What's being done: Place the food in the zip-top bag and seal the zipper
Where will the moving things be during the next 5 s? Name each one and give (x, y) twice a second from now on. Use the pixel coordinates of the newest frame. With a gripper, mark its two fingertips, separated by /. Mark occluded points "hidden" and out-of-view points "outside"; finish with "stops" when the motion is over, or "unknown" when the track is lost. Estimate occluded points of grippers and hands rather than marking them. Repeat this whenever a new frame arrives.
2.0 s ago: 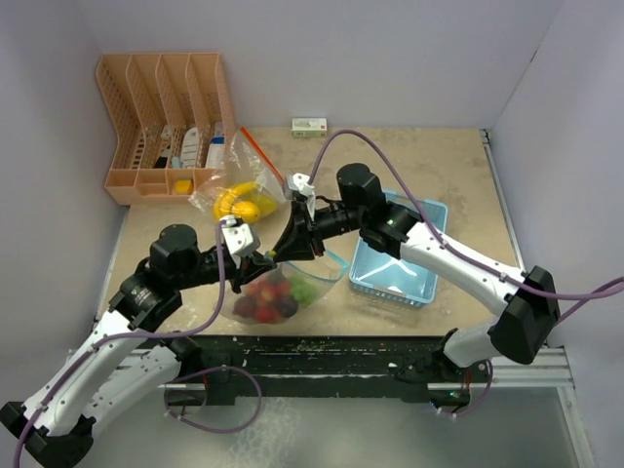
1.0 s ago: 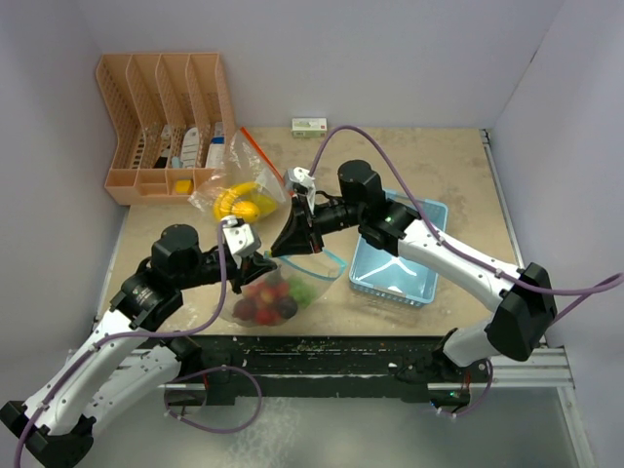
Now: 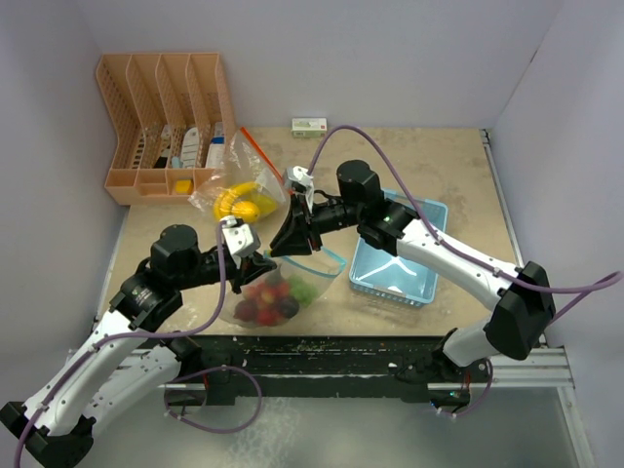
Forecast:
clear blue-zipper bag of fruit: (282, 290) (282, 290) (281, 289) (281, 289) (276, 289) (270, 291) (276, 289) (280, 289) (274, 292) (270, 296) (268, 296)
robot's left gripper: (277, 264)/(277, 264) (277, 264)/(277, 264) (277, 264)/(277, 264) (276, 264)/(276, 264) (271, 261)/(271, 261) (269, 260)/(269, 260) (275, 259)/(275, 259) (283, 266)/(283, 266) (275, 266)/(275, 266) (275, 264)/(275, 264) (274, 243)/(284, 280)
robot's right gripper: (271, 252)/(270, 246) (271, 254)/(270, 244) (271, 256)/(270, 245) (270, 254)/(269, 252) (272, 257)/(272, 256) (273, 257)/(273, 256) (270, 248)/(270, 247) (273, 254)/(273, 253) (277, 253)/(277, 252) stops

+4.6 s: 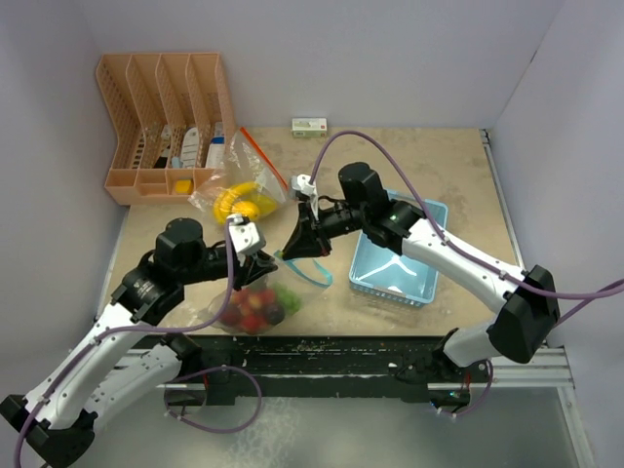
clear blue-zipper bag of fruit: (269, 296) (267, 296) (267, 296) (267, 295) (268, 289) (268, 286) (270, 283) (271, 286) (271, 287) (274, 283) (266, 268)
robot's left gripper: (276, 260)/(278, 266) (274, 243)/(284, 282) (286, 258)/(288, 266) (286, 264)/(286, 264) (281, 258)/(281, 258) (274, 250)/(274, 250) (266, 233)/(266, 233) (285, 234)/(289, 253) (291, 246)/(293, 261) (292, 251)/(292, 251) (268, 229)/(268, 229)
robot's right gripper: (283, 255)/(282, 254) (282, 254)/(282, 253) (283, 255)/(283, 254) (283, 255)/(283, 254) (284, 252)/(284, 250) (290, 256)/(290, 254) (301, 258)/(301, 257) (301, 262)/(301, 261) (301, 263)/(301, 262) (301, 262)/(301, 261) (305, 254)/(305, 253)

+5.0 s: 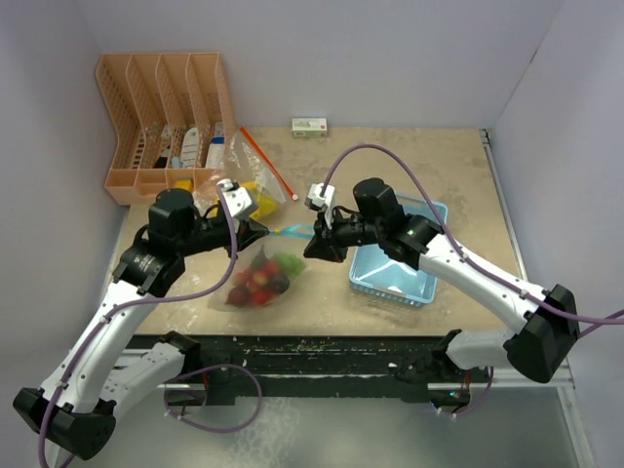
clear blue-zipper bag of fruit: (266, 268) (269, 271) (273, 274) (274, 274) (274, 274) (273, 273) (271, 272) (266, 271) (263, 262) (250, 255) (247, 254)
robot's left gripper: (269, 230)/(269, 230) (271, 233)/(271, 233) (274, 239)/(274, 239) (274, 240)/(274, 240) (274, 240)/(274, 240) (273, 240)/(273, 240) (271, 237)/(271, 237) (265, 235)/(265, 235) (245, 221)/(245, 221) (225, 213)/(225, 213) (222, 215)/(222, 215)
robot's right gripper: (304, 254)/(304, 253) (298, 245)/(302, 229) (286, 253)/(283, 239) (288, 253)/(284, 239) (284, 246)/(282, 237) (283, 246)/(282, 239) (283, 244)/(283, 243) (288, 246)/(288, 245) (304, 246)/(304, 245) (309, 239)/(309, 238) (310, 240)/(312, 236)

